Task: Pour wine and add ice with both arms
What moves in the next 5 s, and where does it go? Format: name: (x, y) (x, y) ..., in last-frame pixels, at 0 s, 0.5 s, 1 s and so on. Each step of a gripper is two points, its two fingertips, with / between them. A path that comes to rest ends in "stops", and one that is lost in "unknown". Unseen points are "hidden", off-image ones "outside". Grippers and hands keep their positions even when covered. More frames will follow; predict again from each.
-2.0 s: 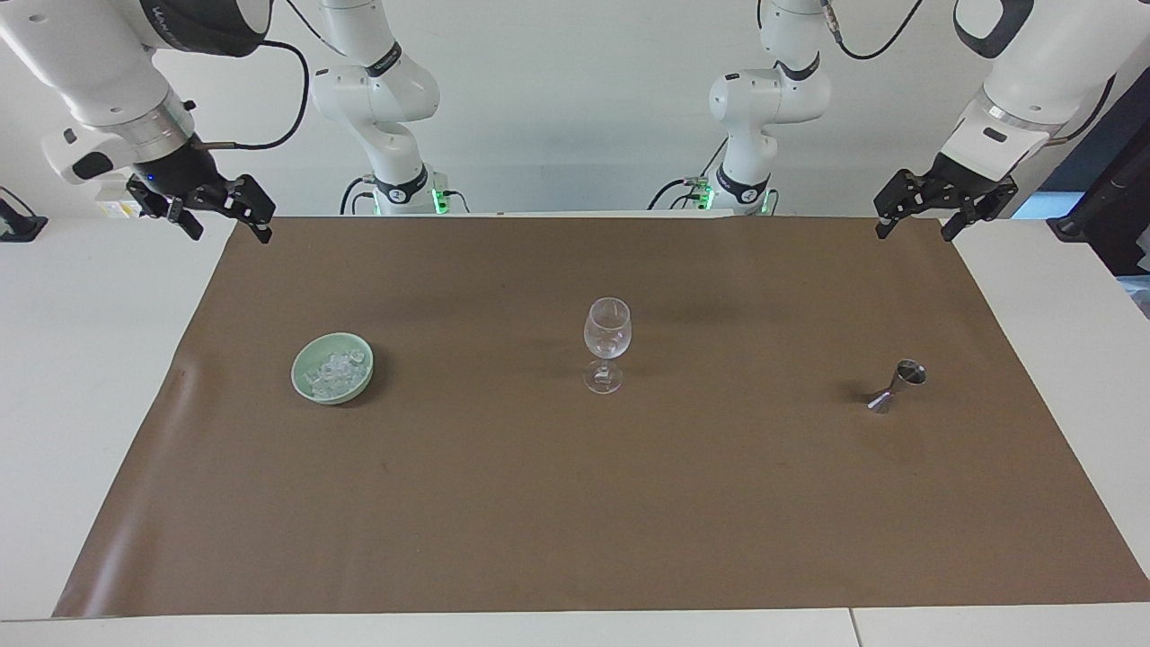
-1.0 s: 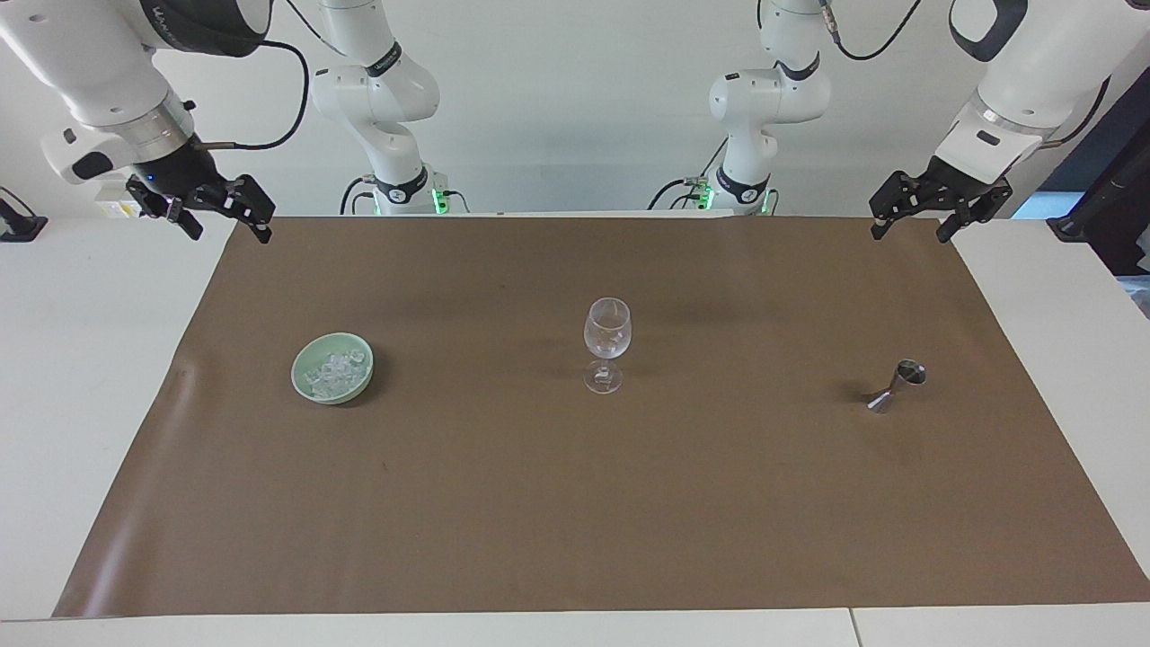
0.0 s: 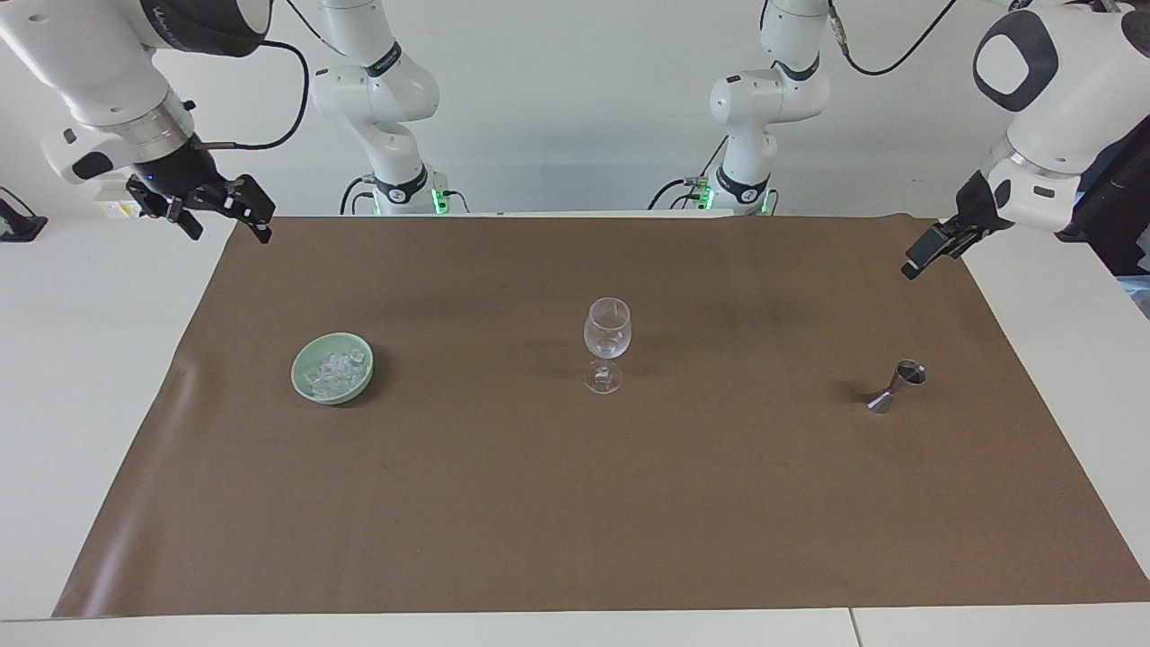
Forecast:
robot's left gripper: (911, 278)/(954, 259) (911, 337)/(921, 301) (952, 381)/(933, 336) (981, 413)/(950, 368) (953, 412)/(917, 370) (930, 406)/(892, 367) (920, 408)/(877, 373) (922, 409)/(877, 376) (909, 411)/(877, 388) (902, 405)/(890, 397) (904, 401)/(893, 394)

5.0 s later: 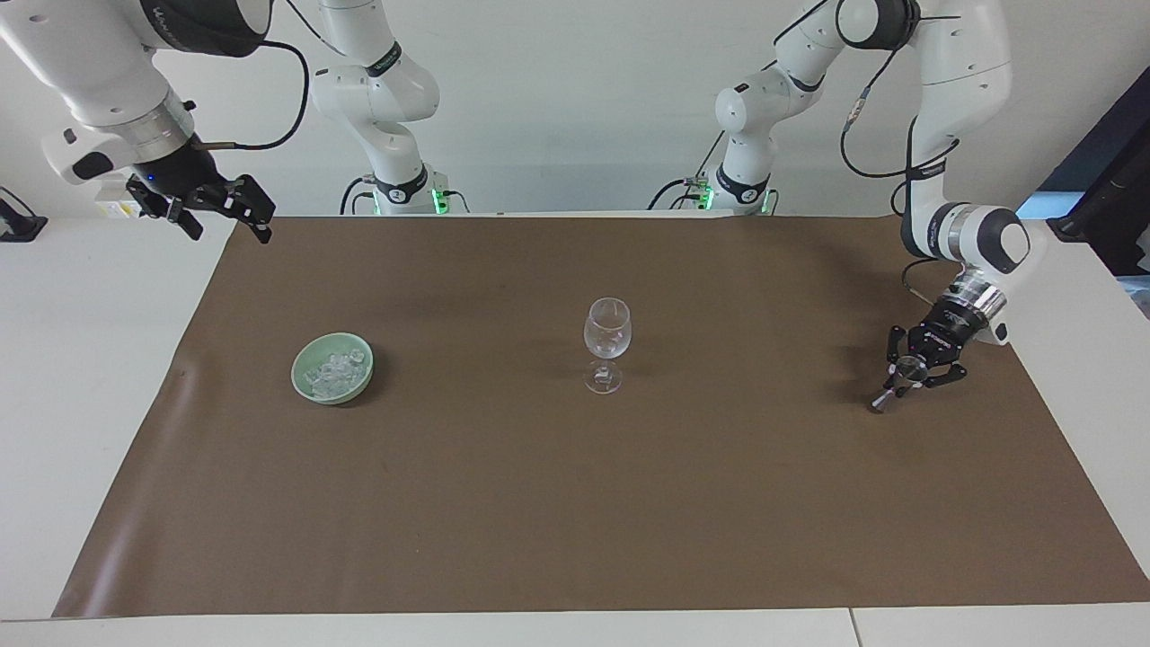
steel jigger: (897, 385) (880, 355) (814, 328) (745, 319) (695, 309) (662, 307) (650, 316) stops
robot's left gripper: (903, 402)/(893, 394) (888, 372)/(878, 365) (819, 344)/(809, 335) (746, 335)/(736, 327) (696, 325)/(687, 317) (665, 320)/(659, 312) (648, 331)/(643, 325) (646, 334)/(643, 329) stops

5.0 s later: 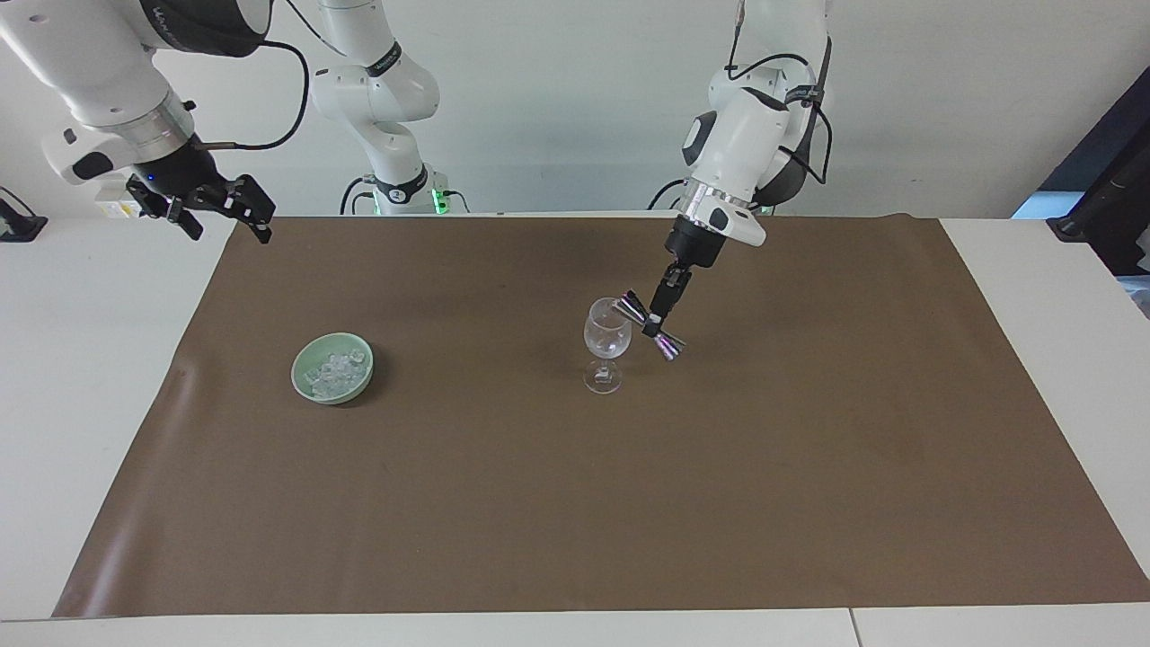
steel jigger: (649, 325) (649, 325) (649, 324) (649, 325) (647, 324) (646, 323) (656, 325) (683, 327) (745, 337) (813, 353) (877, 371)
robot's left gripper: (647, 336)/(649, 333) (647, 335)/(651, 333) (645, 333)/(651, 331) (645, 333)/(652, 332) (642, 331)/(651, 331) (640, 330)/(649, 330) (658, 337)/(666, 335) (670, 334)/(672, 330) (733, 352)/(728, 345) (826, 367)/(818, 358) (884, 390)/(874, 382)

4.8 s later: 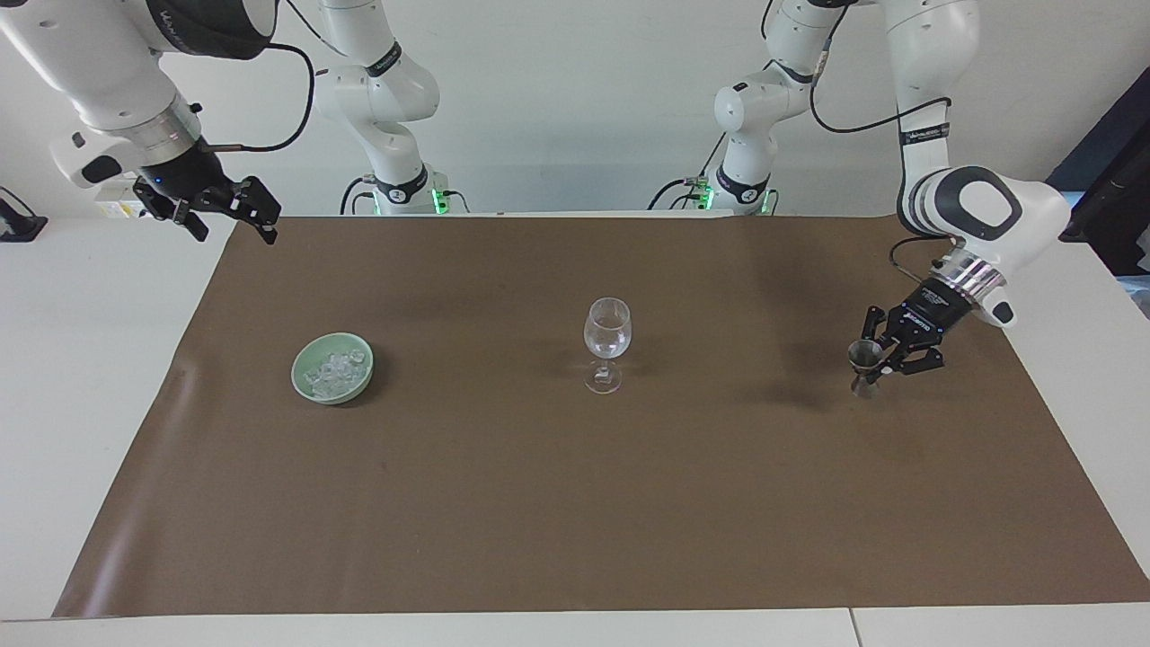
steel jigger: (866, 368) (900, 377) (909, 385) (899, 389) stops
clear ice cube: (336, 365) (336, 365) (336, 365) (336, 365) (336, 365) (336, 365) (336, 365) (335, 363) (354, 342) (438, 307) (554, 293)
robot's left gripper: (869, 386)/(859, 378) (919, 395)/(908, 388) (909, 404)/(899, 397) (903, 406)/(893, 399) (906, 405)/(895, 398) (920, 408)/(892, 390) (947, 391)/(900, 361) (991, 364)/(947, 333) (988, 349)/(971, 315) (896, 334)/(912, 306) (873, 305)/(912, 286)
robot's right gripper: (206, 236)/(269, 239) (208, 241)/(272, 243) (242, 286)/(302, 284) (291, 358)/(346, 353) (309, 367)/(354, 363) (317, 370)/(351, 367) (324, 370)/(347, 368) (327, 370)/(341, 369) (334, 349)/(349, 347) (431, 303)/(448, 302) (565, 285)/(581, 284)

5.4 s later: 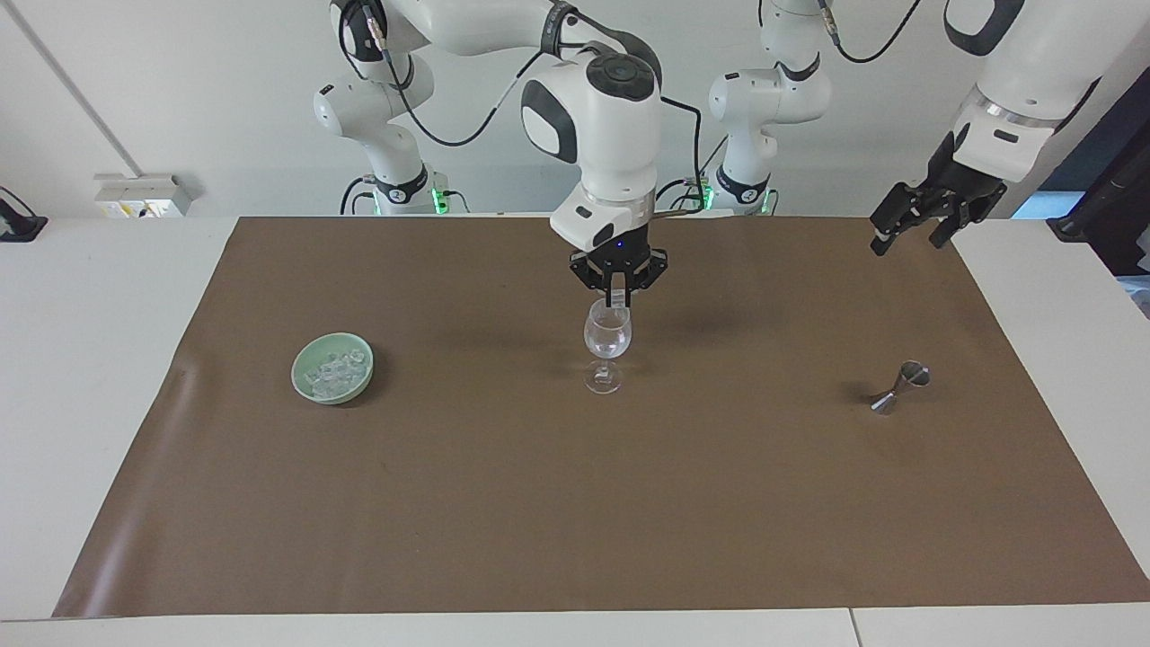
clear ice cube: (616, 300) (616, 307) (614, 310) (607, 340) stops
robot's left gripper: (878, 256)/(934, 249) (887, 223)/(949, 221) (885, 226)/(946, 224) (884, 225)/(945, 223) (885, 225)/(946, 223) (885, 225)/(946, 223) (885, 225)/(946, 223) (891, 229)/(953, 227) (893, 232)/(955, 229) (882, 232)/(941, 226) (874, 230)/(933, 225)
robot's right gripper: (609, 304)/(624, 304) (609, 311)/(624, 311) (607, 310)/(622, 310) (598, 312)/(624, 313) (569, 304)/(628, 307) (478, 311)/(543, 313) (362, 300)/(430, 304) (231, 250)/(302, 254) (189, 218)/(260, 220) (199, 231)/(268, 233) (204, 231)/(274, 234)

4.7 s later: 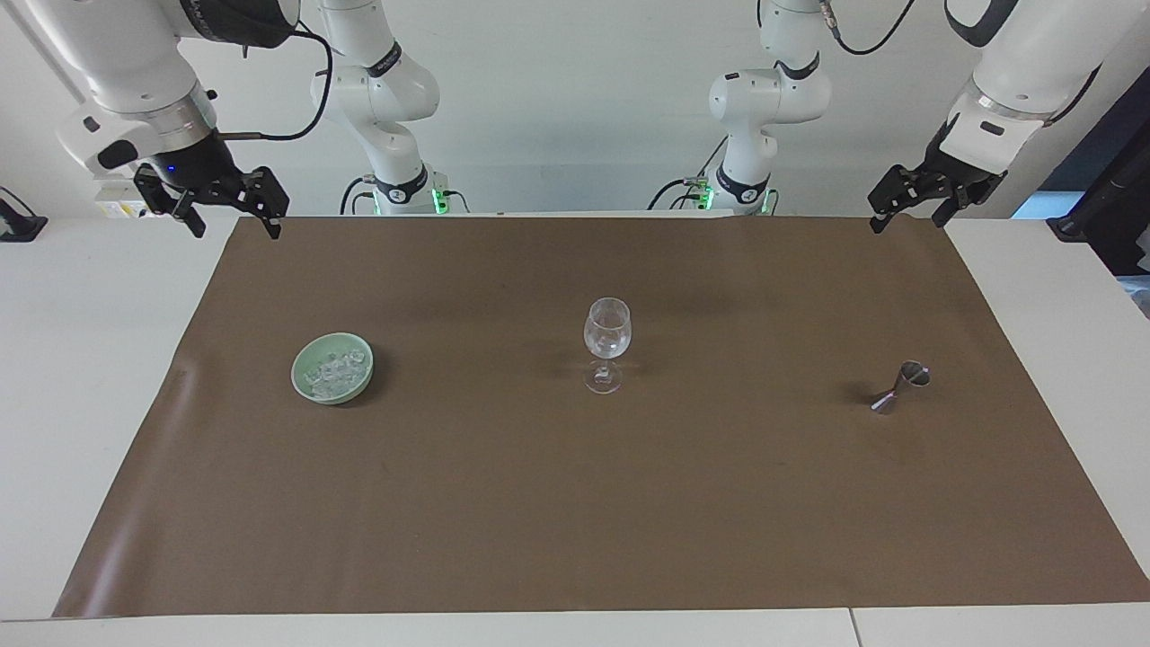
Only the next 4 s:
robot's left gripper: (878, 231)/(937, 226) (870, 230)/(929, 226) (878, 216)/(937, 211) (888, 181)/(948, 176) (881, 183)/(939, 178) (893, 197)/(953, 193) (907, 242)/(969, 238) (906, 225)/(969, 224) (902, 227)/(965, 226)

